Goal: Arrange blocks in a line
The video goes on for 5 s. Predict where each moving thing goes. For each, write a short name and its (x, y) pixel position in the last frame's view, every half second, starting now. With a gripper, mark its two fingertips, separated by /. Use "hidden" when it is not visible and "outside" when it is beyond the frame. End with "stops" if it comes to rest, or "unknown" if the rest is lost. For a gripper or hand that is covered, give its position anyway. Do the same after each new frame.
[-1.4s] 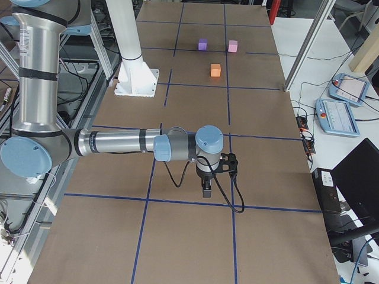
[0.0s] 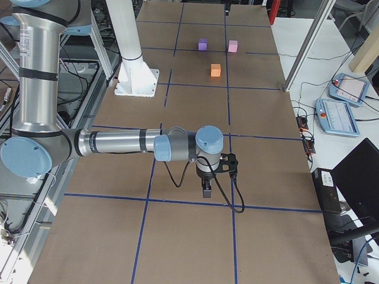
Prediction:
orange block: (216, 70) (216, 70) (216, 70) (216, 70) (216, 70) (217, 66) (219, 57) (221, 47) (221, 44) (219, 44) (217, 45)
right gripper: (227, 15)/(227, 11) (227, 36)/(226, 32) (227, 57)/(226, 52) (223, 67)/(222, 62) (219, 71)/(218, 66) (218, 69)/(217, 63) (219, 59)/(219, 54) (220, 50)/(221, 45) (219, 46)/(221, 41) (218, 45)/(220, 40) (218, 38)/(220, 33)

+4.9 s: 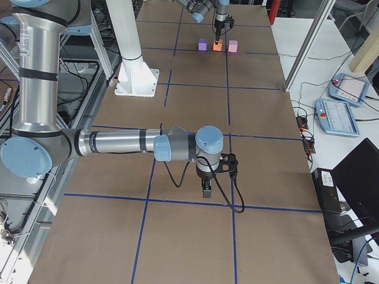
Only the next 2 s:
right gripper: (217, 45)/(219, 40) (221, 22)/(222, 17) outside outside outside

